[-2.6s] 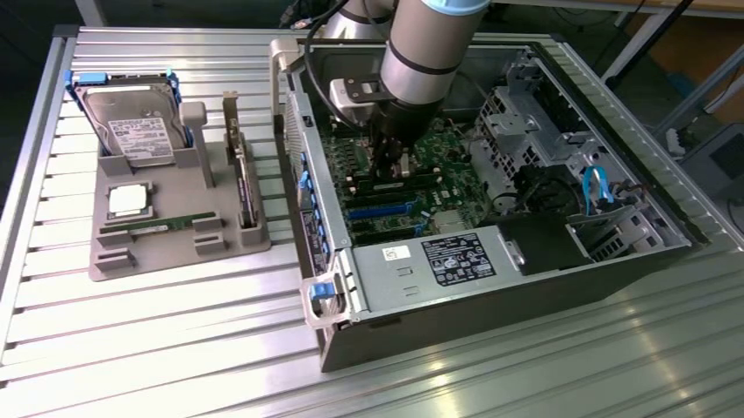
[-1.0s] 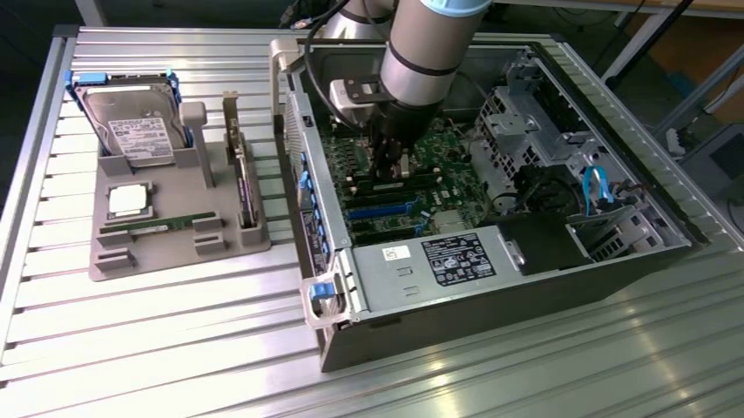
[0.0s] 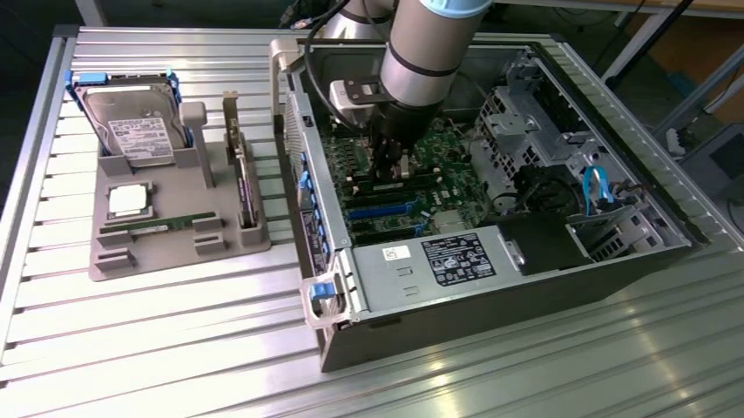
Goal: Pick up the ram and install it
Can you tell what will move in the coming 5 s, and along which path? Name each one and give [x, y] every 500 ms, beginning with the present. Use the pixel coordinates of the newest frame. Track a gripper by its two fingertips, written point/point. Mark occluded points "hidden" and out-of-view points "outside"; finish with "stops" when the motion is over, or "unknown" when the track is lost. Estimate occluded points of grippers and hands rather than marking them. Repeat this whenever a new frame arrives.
gripper: [356, 189]/[356, 189] [357, 185]/[357, 185] [359, 177]/[359, 177] [364, 158]/[364, 158] [367, 146]/[367, 146] [370, 133]/[371, 133] [371, 131]/[371, 131] [373, 131]/[373, 131] [384, 130]/[384, 130] [396, 129]/[396, 129] [404, 129]/[404, 129]

